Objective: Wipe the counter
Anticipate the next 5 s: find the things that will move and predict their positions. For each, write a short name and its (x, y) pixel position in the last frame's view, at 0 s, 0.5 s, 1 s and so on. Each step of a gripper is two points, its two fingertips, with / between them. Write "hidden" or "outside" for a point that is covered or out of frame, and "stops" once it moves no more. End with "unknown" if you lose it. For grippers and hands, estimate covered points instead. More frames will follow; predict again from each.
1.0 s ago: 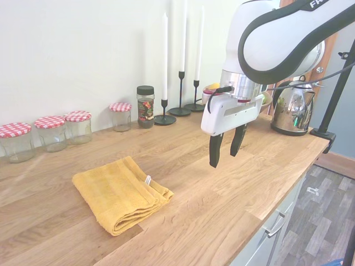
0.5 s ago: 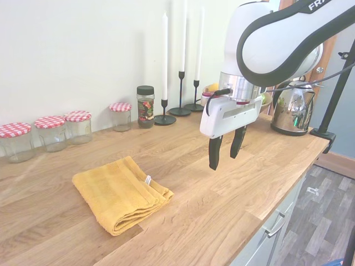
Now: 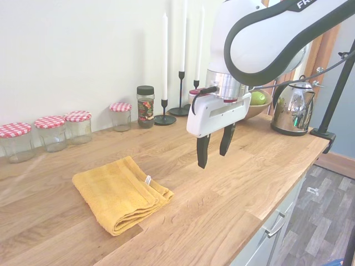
yellow folded towel: (121, 194) (121, 194) (121, 194) (121, 194) (121, 194) (121, 193) (131, 185) (136, 181) (138, 178) (149, 170) (173, 158)
robot gripper: (202, 168)/(222, 156) (170, 170)/(192, 155) (139, 179)/(163, 159) (118, 188)/(143, 166) (102, 197)/(127, 173) (103, 197)/(127, 176) (114, 187)/(131, 173) (122, 180)/(131, 170) (126, 176)/(132, 169) (138, 168)/(143, 161) (163, 157)/(169, 151)

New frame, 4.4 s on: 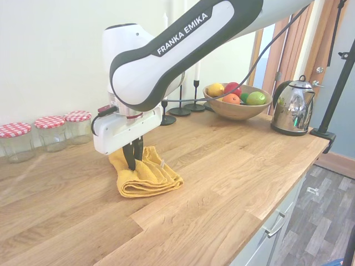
yellow folded towel: (144, 172) (169, 161) (193, 150) (217, 139) (201, 147) (184, 156) (151, 172) (121, 186) (117, 188) (112, 190) (109, 192)
robot gripper: (133, 170)/(138, 163) (158, 159)/(163, 153) (183, 149)/(189, 144) (209, 138)/(214, 134) (191, 147)/(196, 142) (173, 155)/(179, 149) (139, 170)/(145, 163) (109, 183)/(114, 175) (105, 184)/(113, 175) (102, 184)/(111, 175) (101, 186)/(112, 174)

